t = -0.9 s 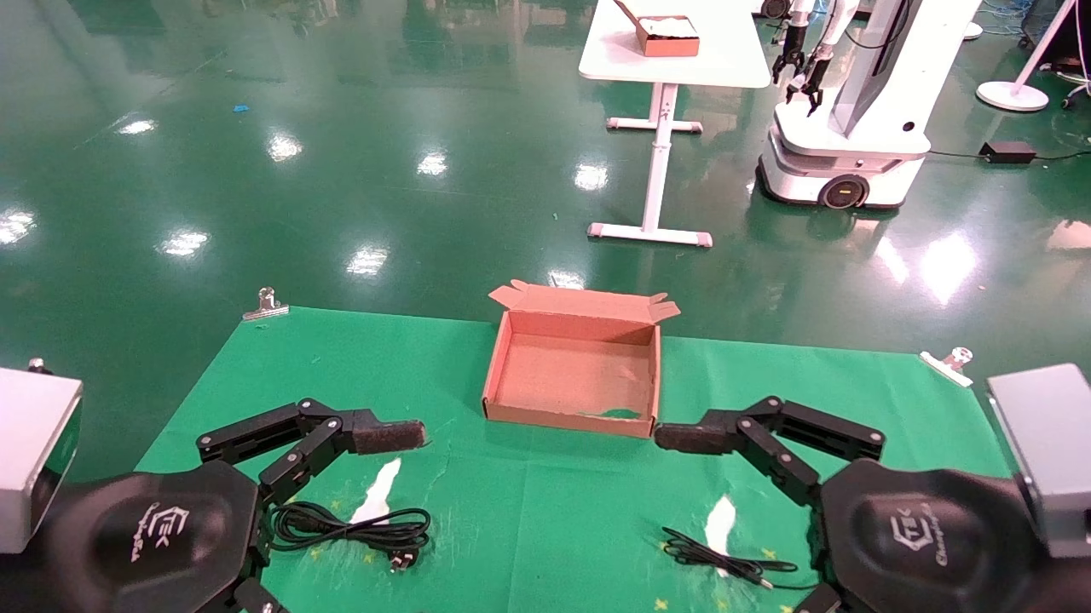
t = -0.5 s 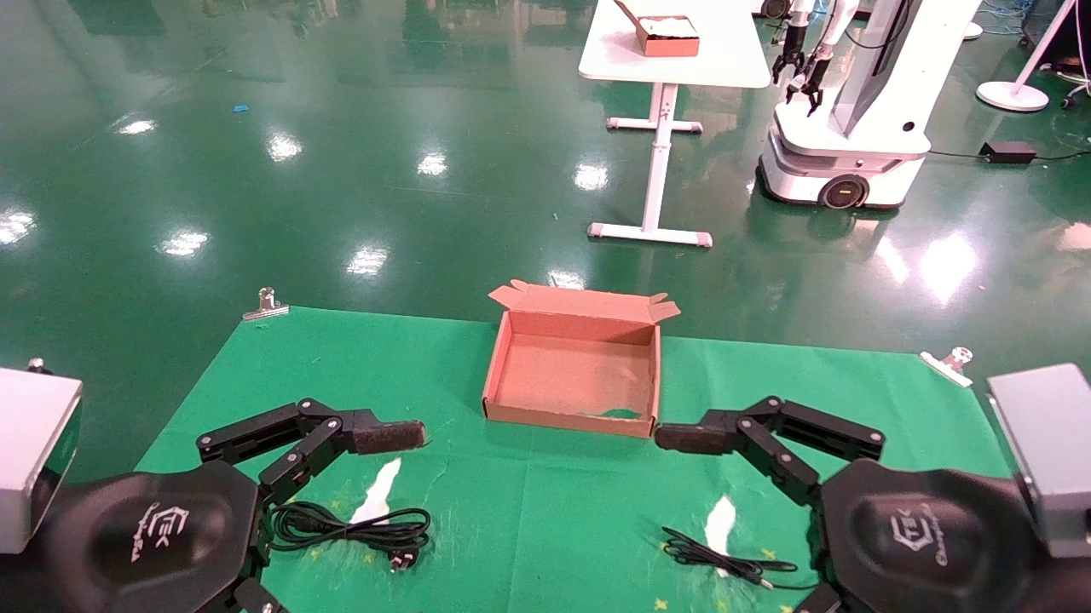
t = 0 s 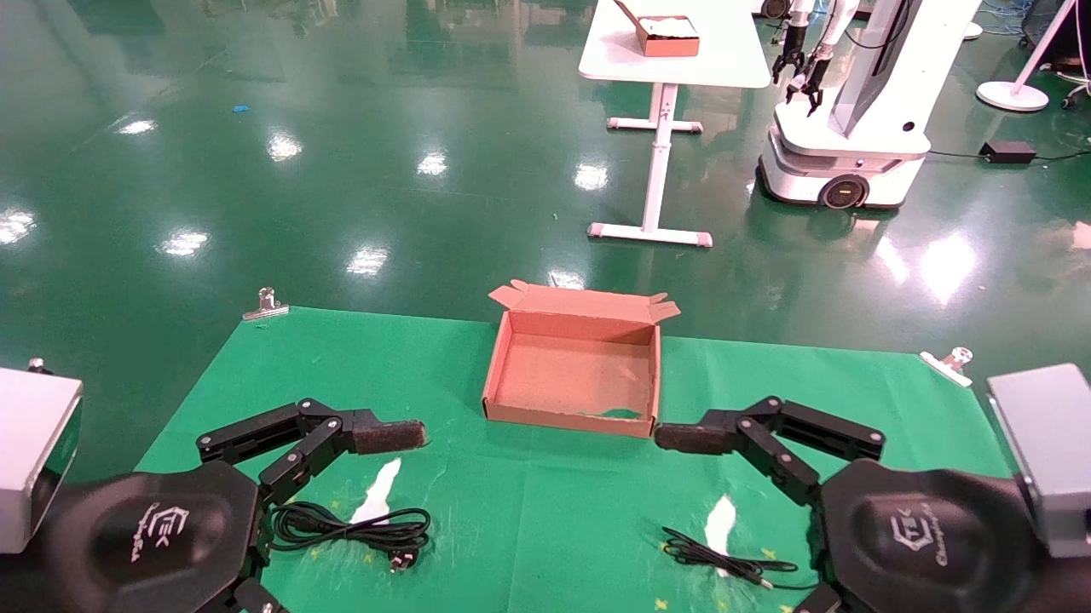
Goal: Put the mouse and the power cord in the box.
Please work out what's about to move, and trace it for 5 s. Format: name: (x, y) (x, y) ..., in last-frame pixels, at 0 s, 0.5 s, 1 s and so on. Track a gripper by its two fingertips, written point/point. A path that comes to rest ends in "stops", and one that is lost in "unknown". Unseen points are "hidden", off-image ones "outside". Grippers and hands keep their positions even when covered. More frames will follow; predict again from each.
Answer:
robot's left gripper: (411, 609)/(410, 457) (411, 609)/(410, 457) (411, 609)/(410, 457) outside/(413, 466) (400, 583)/(403, 482) (342, 551)/(354, 478) (323, 562)/(340, 494) (321, 570)/(340, 501) (322, 569)/(341, 503) (329, 560)/(342, 513) (336, 546)/(341, 527)
robot's right gripper: (666, 584)/(675, 438) (666, 584)/(675, 438) (666, 584)/(675, 438) (671, 584)/(680, 442) (715, 584)/(721, 480) (743, 580)/(744, 502) (749, 585)/(747, 512) (769, 597)/(764, 524) (775, 597)/(770, 529) (767, 586)/(764, 538) (762, 571)/(760, 552)

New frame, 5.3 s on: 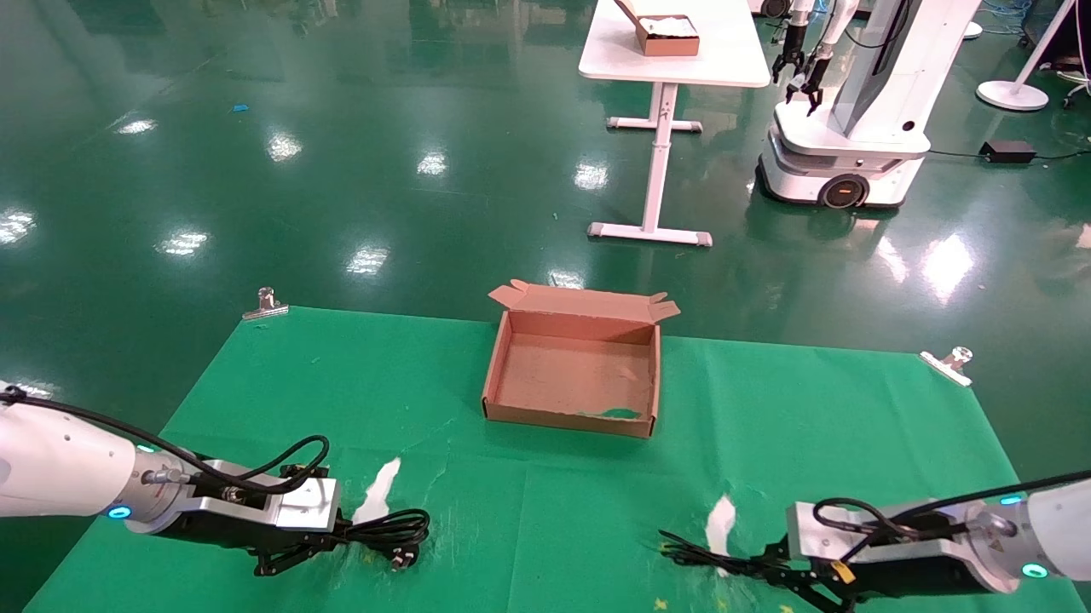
black bundled power cord: (351, 535) (402, 325) (438, 162) (464, 241) (497, 303) (564, 292) (610, 299) (582, 362) (575, 359) stops
black wired mouse: (788, 574) (782, 417) (564, 332) (572, 356) (578, 375) (581, 379) (583, 381) (580, 382) stops
robot's left gripper: (341, 534)/(343, 524) (399, 358)/(397, 350) (432, 211)/(428, 203) (418, 265)/(415, 257) (493, 321)/(491, 313) (561, 348)/(559, 340) (590, 301)/(588, 293) (594, 327)/(588, 312) (591, 384)/(572, 347) (558, 428)/(529, 364) (486, 501)/(465, 399)
robot's right gripper: (763, 547)/(763, 538) (768, 352)/(769, 346) (623, 295)/(625, 289) (624, 328)/(626, 323) (668, 276)/(674, 263) (764, 192)/(780, 141) (814, 244)/(834, 160) (800, 260)/(823, 169) (753, 308)/(776, 217) (714, 374)/(736, 278) (683, 471)/(700, 356)

